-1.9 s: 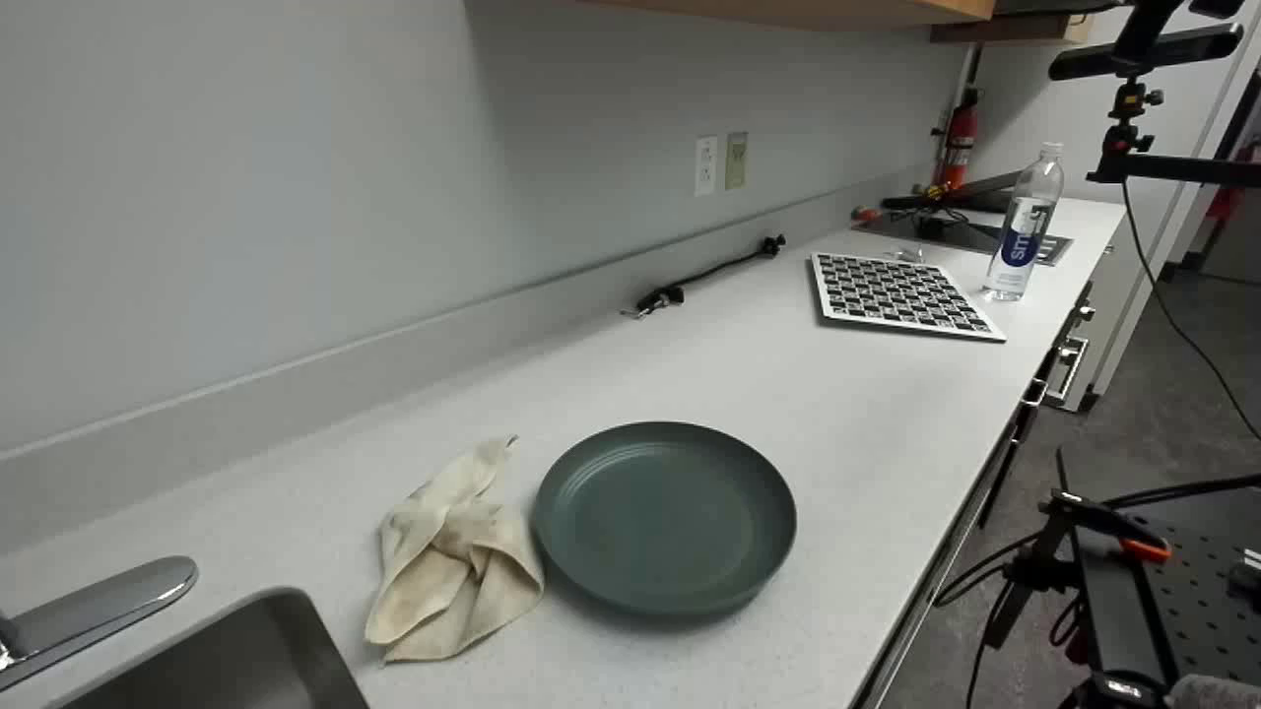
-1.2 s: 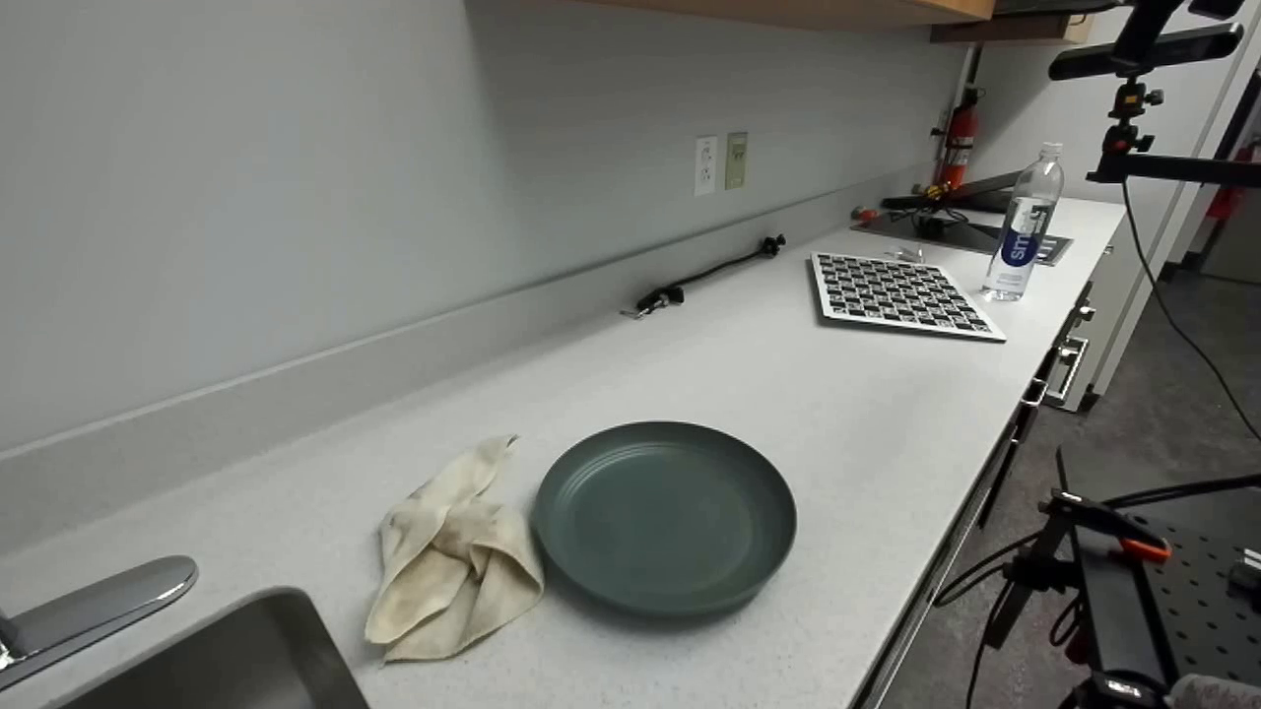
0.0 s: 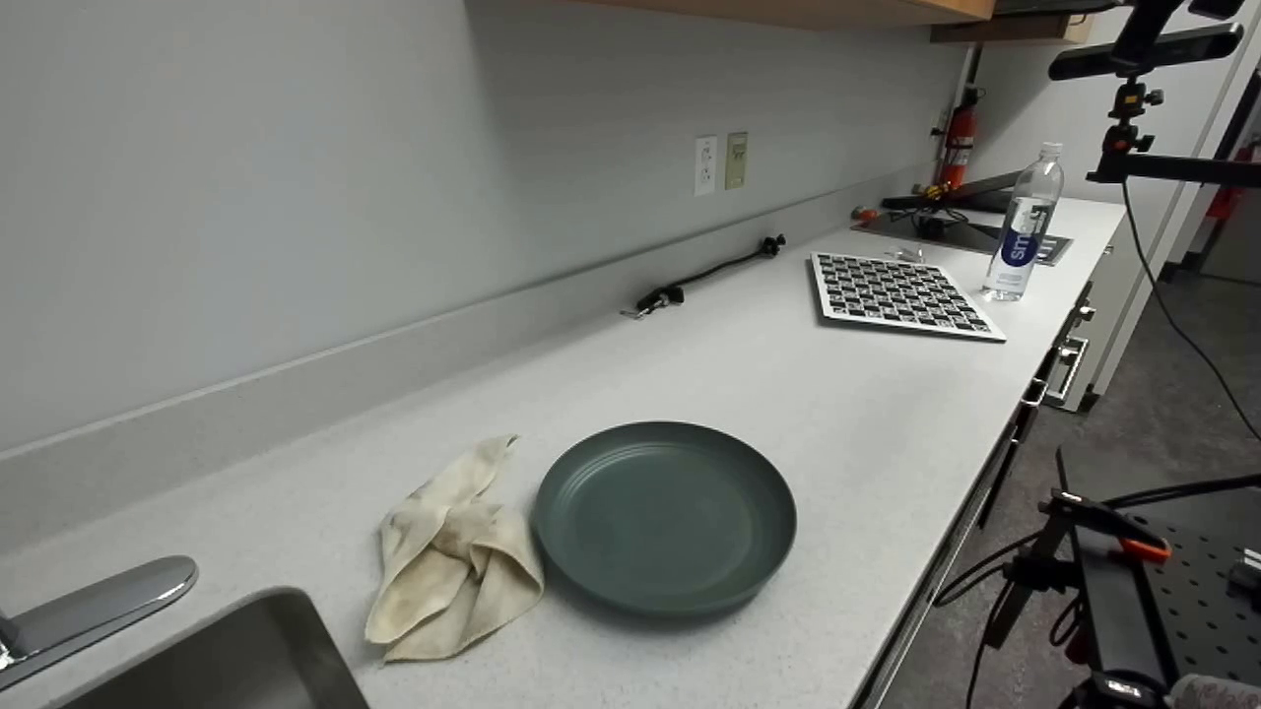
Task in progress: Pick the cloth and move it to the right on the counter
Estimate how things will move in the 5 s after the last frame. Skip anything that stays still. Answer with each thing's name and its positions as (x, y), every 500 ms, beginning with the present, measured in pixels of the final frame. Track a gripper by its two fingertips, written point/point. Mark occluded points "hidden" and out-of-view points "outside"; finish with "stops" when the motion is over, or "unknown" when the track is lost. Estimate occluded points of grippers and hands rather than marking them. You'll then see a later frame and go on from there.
gripper: (1128, 58)/(1204, 18) (1128, 58)/(1204, 18) (1101, 38)/outside (943, 20)/outside (891, 25)/outside (857, 85)/(896, 54) (693, 202)/(691, 222) (601, 274)/(573, 308) (598, 275)/(569, 309) (573, 367)/(550, 420) (505, 436)/(483, 505)

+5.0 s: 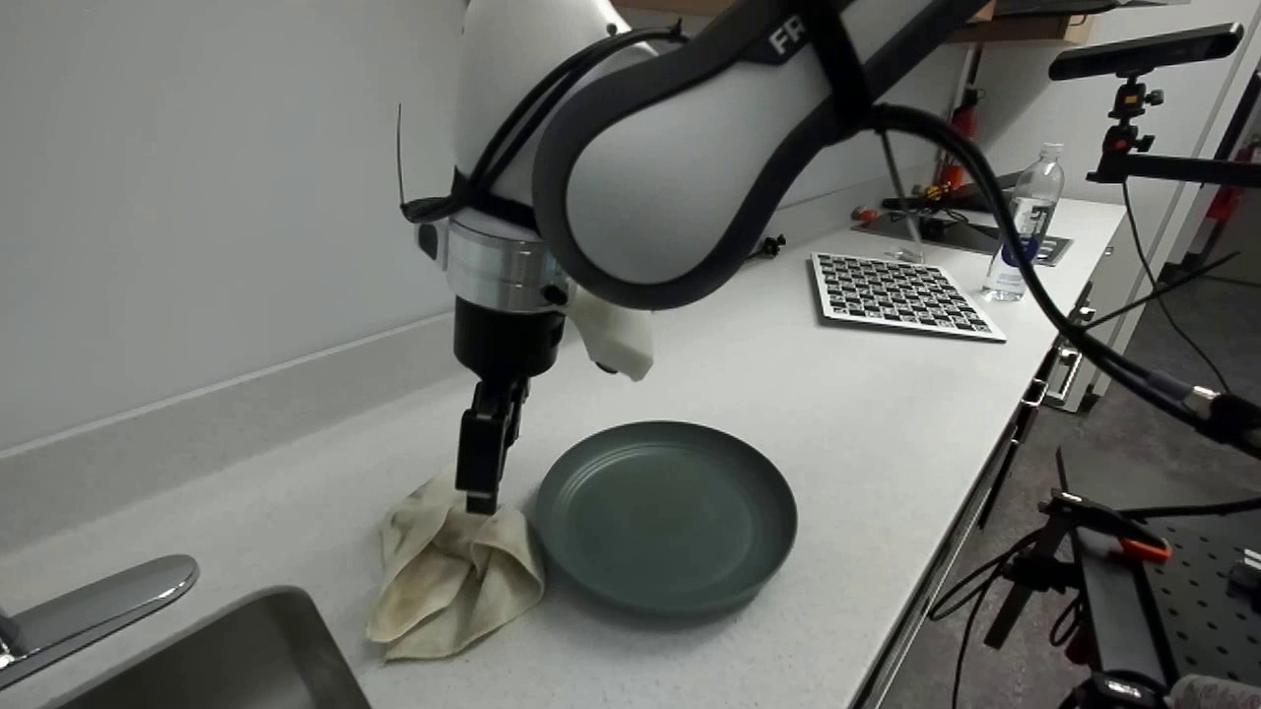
cream cloth: (455, 561) (455, 562) (457, 565) (448, 558) (384, 551) (384, 479) (516, 411) (633, 320) (749, 229) (780, 211) (777, 187)
gripper: (505, 436)/(483, 505) (482, 487)/(456, 561) (503, 527)/(482, 601) (493, 539)/(483, 571) (430, 527)/(426, 535) (429, 448)/(425, 455) (559, 398)/(557, 404) (735, 294)/(736, 298) (806, 188)/(807, 191) (804, 201)/(805, 205) (800, 182)/(800, 186)

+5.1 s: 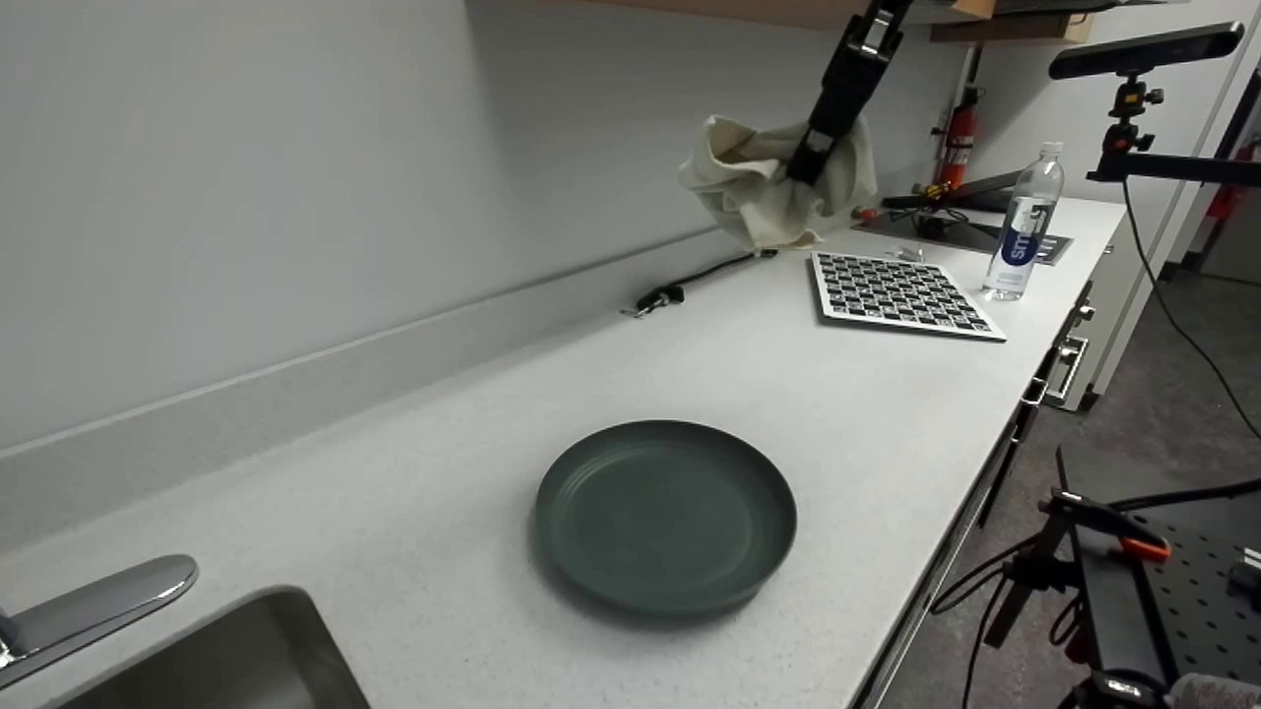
cream cloth: (776, 183) (776, 89) (825, 32) hidden hidden hidden hidden hidden hidden hidden hidden
gripper: (800, 174)/(799, 177) (807, 90)/(804, 92) outside outside outside outside outside outside outside outside outside

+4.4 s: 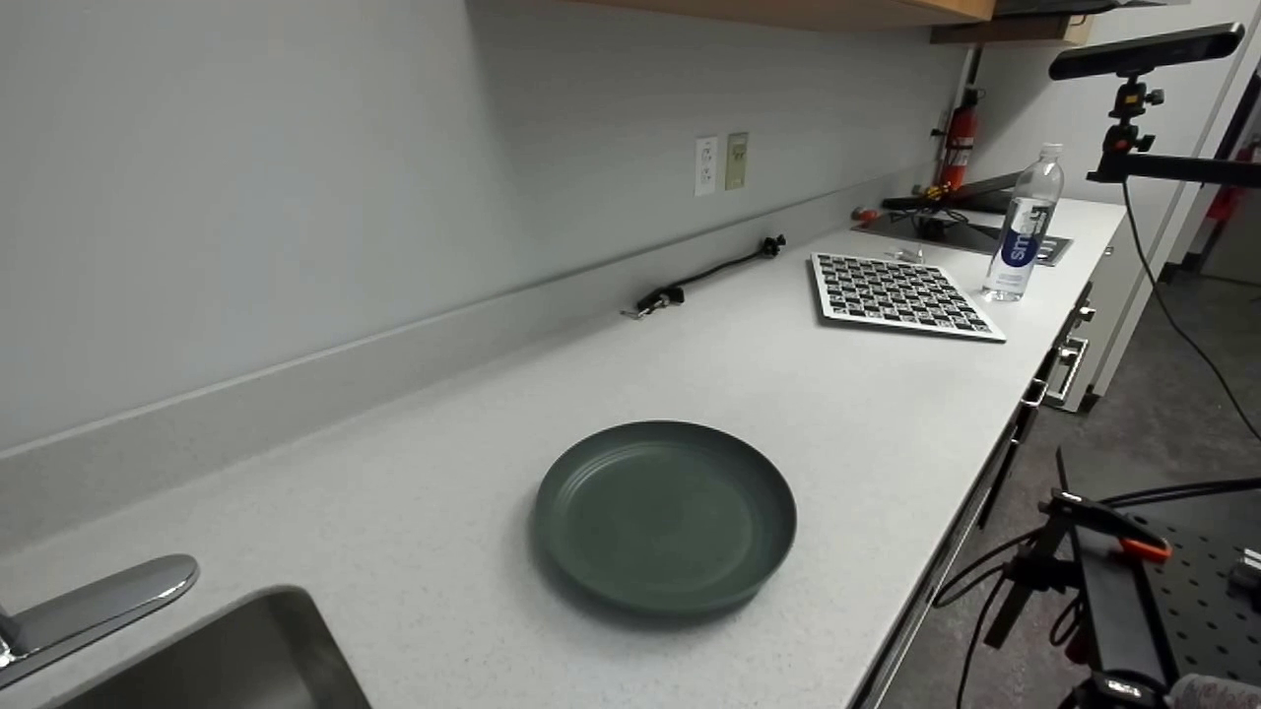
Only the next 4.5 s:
cream cloth: hidden hidden hidden (743, 80) (738, 213) (755, 289) (771, 379) (774, 427) stops
gripper: outside outside outside (740, 79)/(734, 80) (737, 220)/(731, 221) (776, 274)/(771, 276) (801, 292)/(778, 302) (810, 288)/(762, 308) (805, 264)/(754, 286) (839, 238)/(791, 260)

